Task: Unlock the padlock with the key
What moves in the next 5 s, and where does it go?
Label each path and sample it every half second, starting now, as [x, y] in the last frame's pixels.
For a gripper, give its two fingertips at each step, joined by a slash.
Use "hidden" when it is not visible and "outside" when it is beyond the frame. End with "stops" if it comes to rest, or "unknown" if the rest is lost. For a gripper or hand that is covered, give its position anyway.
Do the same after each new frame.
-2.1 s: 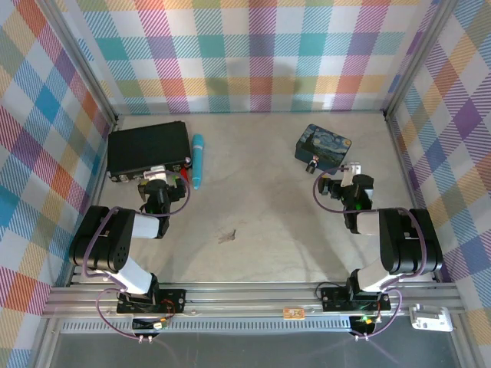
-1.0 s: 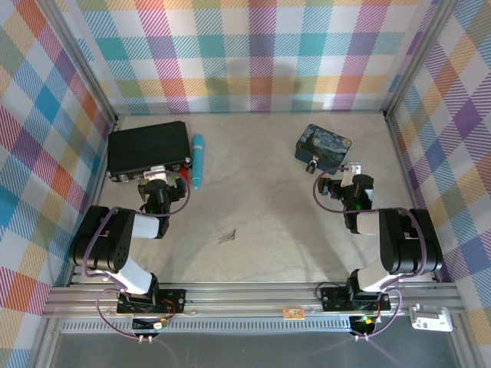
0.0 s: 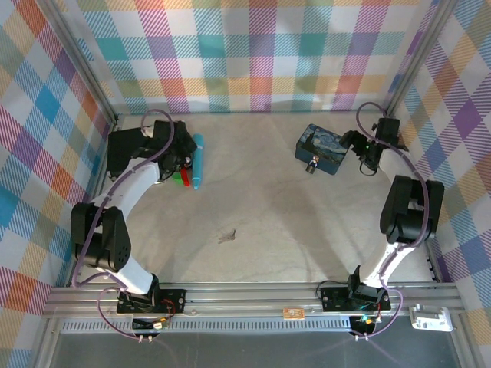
blue Starry Night tin box: [323, 149] [323, 149] [300, 153] [272, 168] [262, 174] stops
small black padlock: [311, 166] [311, 166] [296, 173] [277, 188] [272, 194] [272, 194] hidden [272, 194] stops
robot's left gripper: [164, 157]/[187, 143] [193, 173]/[217, 161] [204, 169]/[226, 156] [203, 169]/[225, 156] [193, 170]/[214, 156] [174, 182]/[194, 165] [158, 192]/[177, 173] [155, 198]/[172, 177] [159, 196]/[175, 175] [159, 196]/[175, 174] [168, 195]/[184, 175]
robot's right gripper: [345, 142]/[363, 157] [331, 144]/[347, 155] [310, 149]/[324, 153] [277, 161]/[288, 160] [274, 160]/[290, 155] [241, 213]/[256, 202] [223, 240]/[235, 229] [221, 237]/[229, 228] [230, 241]/[237, 232] [233, 236]/[235, 233] [244, 236]/[244, 236]

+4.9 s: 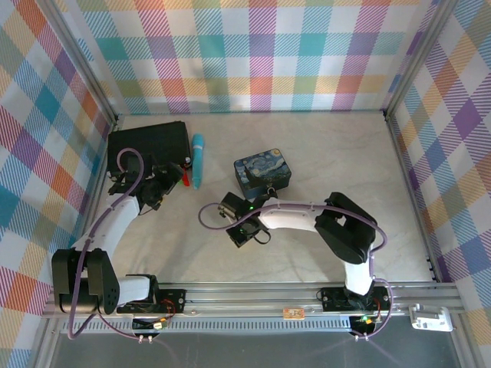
small metal keys on a ring: hidden [259, 209] [268, 186] [265, 174] stops
robot's left gripper: [164, 196]/[180, 175] [197, 193]/[212, 176] [238, 175]/[249, 165] [261, 167]/[269, 163] [264, 167]/[269, 165] [264, 164]/[265, 164] [264, 163]/[264, 163] [263, 162]/[263, 162] [269, 159]/[269, 159] [269, 158]/[269, 158] [251, 156]/[267, 153]
robot's right gripper: [239, 236]/[240, 236] [255, 215]/[256, 215] [270, 193]/[270, 193] [269, 179]/[269, 179] [269, 175]/[269, 175] [269, 175]/[269, 175] [269, 174]/[270, 175] [277, 169]/[282, 170] [274, 168]/[276, 168] [268, 171]/[269, 171] [269, 173]/[269, 173]

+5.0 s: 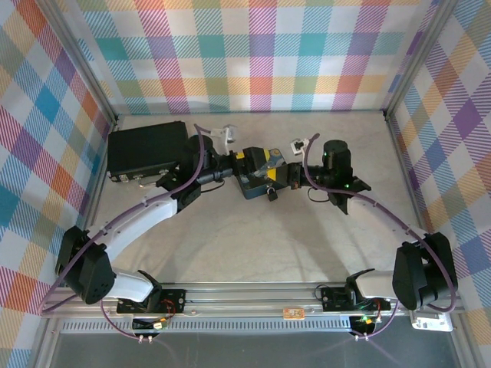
small metal keys on a ring: [265, 175] [264, 174] [264, 174] [264, 173] [268, 173] [267, 172] [266, 172] [265, 172] [264, 173] [275, 179] [286, 186]
robot's left gripper: [251, 156]/[267, 153] [256, 160]/[267, 158] [265, 161]/[270, 160] [267, 160]/[268, 160] [268, 160]/[268, 160] [268, 159]/[268, 159] [267, 157]/[267, 157] [266, 157]/[266, 157] [265, 159]/[265, 159] [258, 160]/[267, 156] [256, 172]/[268, 169]
robot's right gripper: [269, 173]/[269, 173] [270, 170]/[270, 170] [267, 172]/[268, 172] [267, 171]/[270, 170] [273, 168]/[275, 168] [267, 164]/[269, 164] [266, 170]/[267, 170] [266, 167]/[267, 167] [266, 165]/[266, 165] [266, 167]/[266, 167] [282, 180]/[282, 180]

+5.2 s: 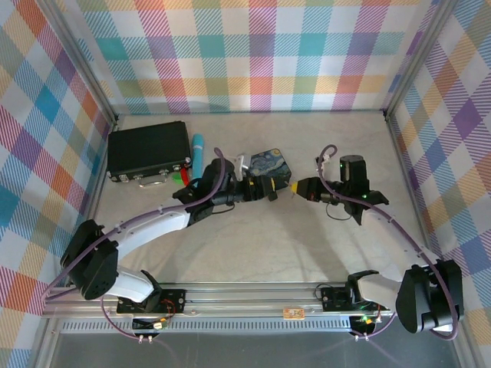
blue Starry Night tin box: [262, 174] [262, 174] [263, 169] [263, 167] [263, 167] [260, 166] [257, 166] [258, 161] stops
small black padlock: [272, 194] [272, 194] [268, 190] [266, 189] [266, 189] [266, 188] [270, 186] [273, 180] stops
small metal keys on a ring: [291, 189] [307, 201] [308, 205] [304, 205] [302, 202] [302, 201] [298, 206] [294, 206] [289, 198] [285, 191] [283, 190]
robot's left gripper: [260, 187]/[273, 184] [258, 200]/[274, 196] [251, 189]/[268, 184] [255, 193]/[272, 192] [264, 189]/[272, 189] [269, 189]/[272, 189] [272, 190]/[274, 188] [276, 182]/[277, 180] stops
robot's right gripper: [293, 187]/[293, 187] [309, 199]/[309, 199] [311, 204]/[311, 204] [306, 203]/[306, 203] [305, 200]/[305, 200] [305, 199]/[305, 199] [300, 202]/[301, 202] [297, 202]/[297, 202] [292, 194]/[292, 194] [286, 190]/[287, 190] [285, 189]/[285, 189]

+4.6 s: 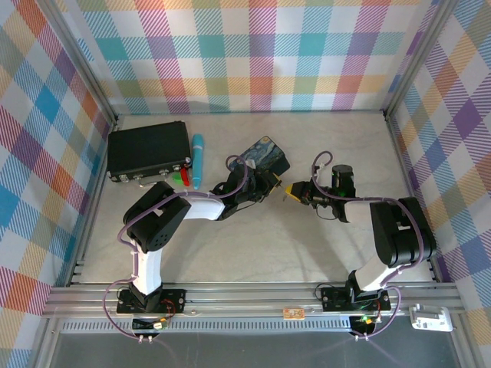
blue Starry Night tin box: [260, 161] [259, 160] [258, 159] [259, 159] [258, 159] [261, 159] [264, 159] [268, 159] [273, 159] [271, 163] [274, 163]
small black padlock: [275, 179] [274, 178] [272, 176] [272, 176] [272, 176] [272, 173] [273, 171] [273, 168] [274, 165] [273, 171] [274, 177]
small metal keys on a ring: [285, 191] [283, 189] [282, 188] [282, 187] [282, 186] [281, 185] [280, 184] [280, 181] [280, 177] [279, 183] [279, 187]
robot's left gripper: [277, 182]/[279, 180] [277, 180]/[278, 179] [276, 179]/[277, 177] [276, 179]/[277, 177] [275, 179]/[276, 177] [276, 181]/[277, 180] [276, 180]/[277, 178] [278, 172]/[279, 171] [277, 168]/[278, 167] [278, 177]/[279, 176] [284, 180]/[285, 179]
robot's right gripper: [286, 190]/[286, 190] [285, 188]/[285, 188] [284, 185]/[284, 185] [284, 185]/[284, 186] [284, 185]/[284, 185] [281, 185]/[281, 185] [280, 183]/[280, 183] [281, 177]/[281, 178] [281, 175]/[281, 175] [281, 183]/[282, 185] [290, 190]/[295, 194]

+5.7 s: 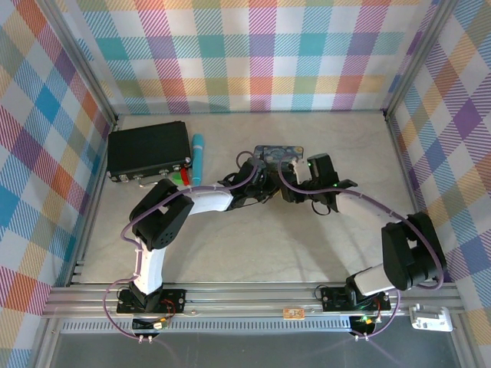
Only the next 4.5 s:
small metal keys on a ring: [279, 192] [281, 193] [281, 194] [280, 196] [277, 193] [277, 193] [276, 194] [275, 197] [274, 201] [275, 202]
robot's left gripper: [282, 187]/[284, 185] [283, 188]/[284, 187] [283, 188]/[285, 187] [284, 187]/[285, 186] [282, 186]/[283, 185] [280, 186]/[282, 184] [277, 186]/[278, 184] [276, 188]/[277, 187] [271, 193]/[272, 191] [263, 196]/[271, 188]

